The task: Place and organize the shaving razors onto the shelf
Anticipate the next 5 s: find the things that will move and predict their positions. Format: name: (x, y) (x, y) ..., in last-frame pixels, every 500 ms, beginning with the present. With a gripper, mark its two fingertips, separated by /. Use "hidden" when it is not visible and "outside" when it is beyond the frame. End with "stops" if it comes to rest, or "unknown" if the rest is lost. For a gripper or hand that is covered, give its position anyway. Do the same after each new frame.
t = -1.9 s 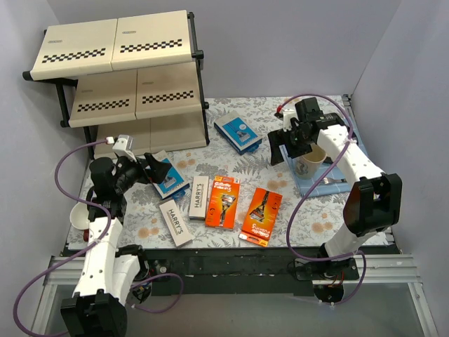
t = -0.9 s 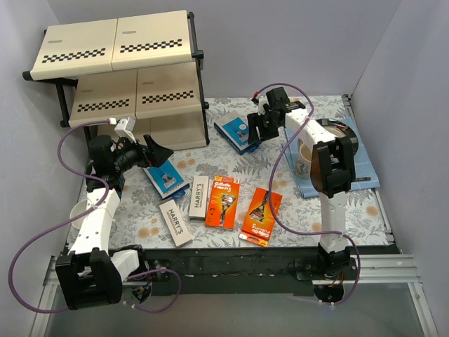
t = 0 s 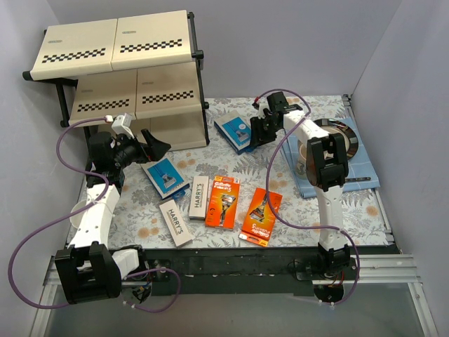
robot's right gripper: (250, 146)/(257, 145) (248, 149)/(251, 149) (251, 162)/(251, 162) (246, 153)/(250, 149) (257, 166)/(257, 160) (250, 160)/(249, 154) (249, 157)/(248, 154) (251, 150)/(251, 150) (254, 155)/(254, 155) (234, 125)/(238, 111) (242, 129)/(253, 121)

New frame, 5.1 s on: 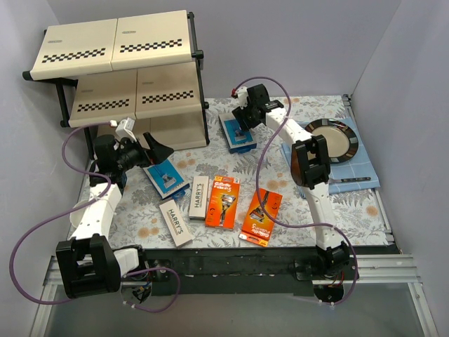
cream three-tier shelf: (123, 86) (123, 86) (123, 86) (123, 86) (123, 86) (124, 86) (132, 86) (164, 88) (185, 82) (198, 77) (209, 80)
blue razor box: (237, 131) (237, 145) (236, 171) (242, 184) stops
blue razor box: (166, 176) (166, 176) (166, 176) (166, 176) (166, 176) (166, 176) (166, 177) (171, 185) stops
white Harry's box: (176, 223) (176, 223) (176, 223) (174, 223) (174, 223) (174, 223) (174, 224) (173, 234) stops
orange Gillette razor pack: (222, 202) (222, 202) (220, 217) (218, 227) stops
orange Gillette razor pack: (261, 217) (261, 217) (261, 217) (264, 226) stops
robot's left gripper: (157, 152)/(173, 149) (156, 144)/(172, 140) (154, 141)/(170, 140) (140, 135)/(161, 135) (96, 131)/(123, 121) (104, 145)/(131, 139) (101, 150)/(130, 145) (110, 155)/(135, 151) (122, 127)/(126, 126) (130, 107)/(132, 107) (127, 112)/(137, 110)
robot's right gripper: (242, 130)/(252, 122) (243, 150)/(251, 145) (246, 176)/(253, 173) (250, 184)/(260, 178) (217, 111)/(228, 102) (194, 94)/(206, 87) (206, 87)/(208, 87) (238, 86)/(242, 85) (253, 84)/(257, 84) (265, 86)/(269, 86) (275, 93)/(286, 93)

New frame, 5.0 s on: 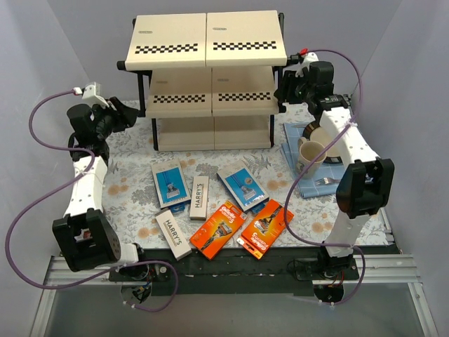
blue razor box: (243, 187) (243, 187) (243, 187) (243, 187) (244, 187) (248, 186) (253, 182) stops
blue razor box: (171, 185) (171, 185) (171, 185) (171, 185) (171, 185) (171, 185) (173, 184) (174, 184) (173, 183) (175, 168) (175, 162)
white Harry's box: (199, 197) (199, 197) (199, 197) (199, 197) (202, 196) (218, 189) (228, 184) stops
robot's left gripper: (127, 112)/(137, 110) (147, 153)/(161, 151) (143, 181)/(156, 168) (146, 194)/(157, 180) (147, 196)/(158, 181) (153, 201)/(161, 185) (162, 198)/(167, 183) (164, 197)/(169, 183) (164, 198)/(170, 181) (174, 198)/(176, 179) (180, 182)/(180, 176)
robot's right gripper: (275, 93)/(286, 93) (287, 112)/(302, 106) (220, 182)/(226, 171) (183, 184)/(187, 180) (185, 196)/(185, 196) (201, 202)/(201, 202) (194, 198)/(199, 197) (190, 206)/(196, 206) (188, 201)/(188, 201) (189, 186)/(189, 186) (186, 185)/(186, 185)

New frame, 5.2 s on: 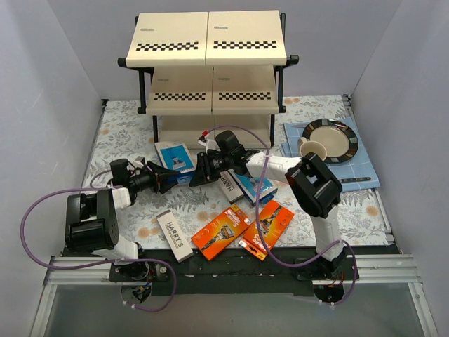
blue razor box: (175, 160) (180, 138) (181, 138) (177, 140) (177, 140) (176, 140) (181, 133) (185, 129) stops
robot's left gripper: (180, 179)/(180, 172) (177, 158)/(178, 153) (177, 157)/(178, 151) (173, 163)/(175, 152) (164, 159)/(166, 151) (169, 160)/(169, 159) (174, 150)/(174, 149) (180, 145)/(181, 144) (177, 155)/(179, 144) (210, 183)/(215, 179) (235, 183)/(236, 182)
robot's right gripper: (190, 184)/(193, 184) (216, 168)/(220, 165) (222, 171)/(226, 168) (224, 168)/(228, 166) (224, 168)/(228, 165) (226, 167)/(230, 164) (230, 163)/(235, 160) (233, 166)/(237, 162) (246, 176)/(257, 168) (258, 174)/(269, 166) (267, 173)/(279, 167)

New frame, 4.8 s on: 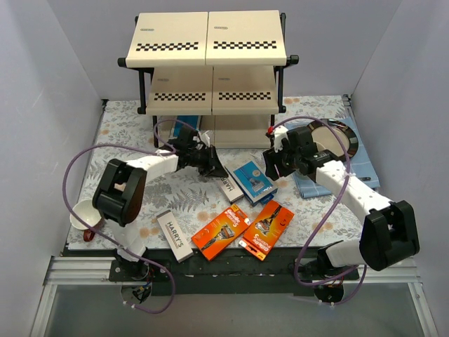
blue razor box: (252, 180) (252, 180) (251, 180) (250, 180) (250, 180) (248, 178) (247, 178) (247, 178) (247, 178) (246, 172) (246, 169)
white Harry's box: (226, 183) (226, 183) (192, 178) (184, 177) stops
robot's left gripper: (228, 176)/(229, 176) (230, 187)/(231, 186) (188, 182)/(189, 182) (218, 187)/(226, 186) (224, 195)/(231, 192) (223, 190)/(232, 186) (218, 200)/(227, 198) (223, 192)/(231, 191) (225, 190)/(233, 189) (221, 195)/(236, 188) (231, 196)/(241, 186)
robot's right gripper: (266, 173)/(278, 166) (267, 176)/(279, 169) (268, 182)/(280, 175) (264, 188)/(281, 179) (257, 192)/(273, 186) (249, 191)/(264, 186) (257, 187)/(268, 184) (254, 199)/(262, 199) (253, 202)/(260, 204) (255, 198)/(255, 198) (253, 191)/(253, 191)

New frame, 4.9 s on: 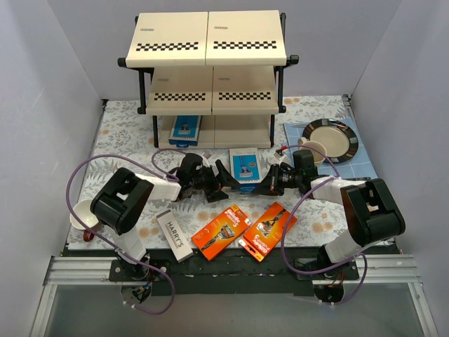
blue razor box: (246, 169) (248, 167) (250, 166) (251, 163) (249, 157) (243, 145) (243, 141) (241, 139) (239, 138) (238, 132) (237, 128)
robot's left gripper: (229, 196)/(240, 185) (239, 189)/(241, 185) (236, 188)/(246, 177) (244, 183)/(247, 178) (239, 176)/(242, 172) (231, 162)/(234, 157) (234, 159)/(237, 155) (228, 165)/(235, 155) (224, 165)/(225, 164) (210, 166)/(211, 166) (196, 164)/(196, 163)
robot's right gripper: (253, 191)/(253, 191) (255, 192)/(255, 192) (255, 185)/(255, 185) (257, 188)/(259, 189) (259, 186)/(266, 184) (259, 186)/(266, 185) (259, 186)/(266, 184) (259, 183)/(263, 183) (244, 169)/(244, 169) (243, 160)/(243, 160) (245, 151)/(245, 151)

